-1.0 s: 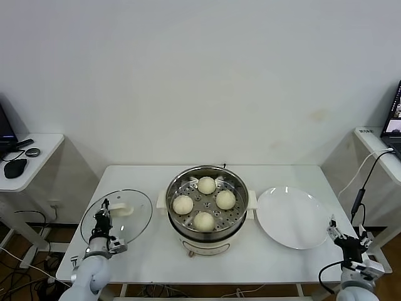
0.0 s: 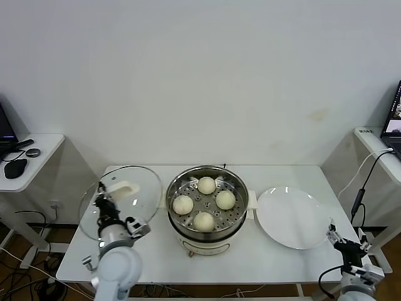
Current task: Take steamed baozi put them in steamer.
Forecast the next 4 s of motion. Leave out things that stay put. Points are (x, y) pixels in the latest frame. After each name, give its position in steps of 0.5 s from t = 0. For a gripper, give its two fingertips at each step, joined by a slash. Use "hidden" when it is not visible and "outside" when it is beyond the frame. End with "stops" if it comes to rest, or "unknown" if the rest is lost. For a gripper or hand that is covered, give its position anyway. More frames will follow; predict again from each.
glass lid with white handle: (120, 203) (155, 200) (190, 197) (210, 196) (207, 198) stops
robot's left gripper: (98, 182)/(100, 184) (152, 174)/(153, 176) (195, 167)/(196, 169) (204, 173)/(204, 175) (200, 172)/(201, 175) (198, 174)/(198, 176) (200, 175)/(200, 180) (196, 176)/(201, 193) (157, 177)/(178, 194)
robot's right gripper: (364, 228)/(337, 218) (360, 230)/(334, 220) (361, 231)/(335, 221) (360, 230)/(334, 220) (360, 230)/(334, 220) (358, 231)/(333, 221) (357, 231)/(331, 222) (350, 233)/(325, 223) (320, 233)/(294, 228)

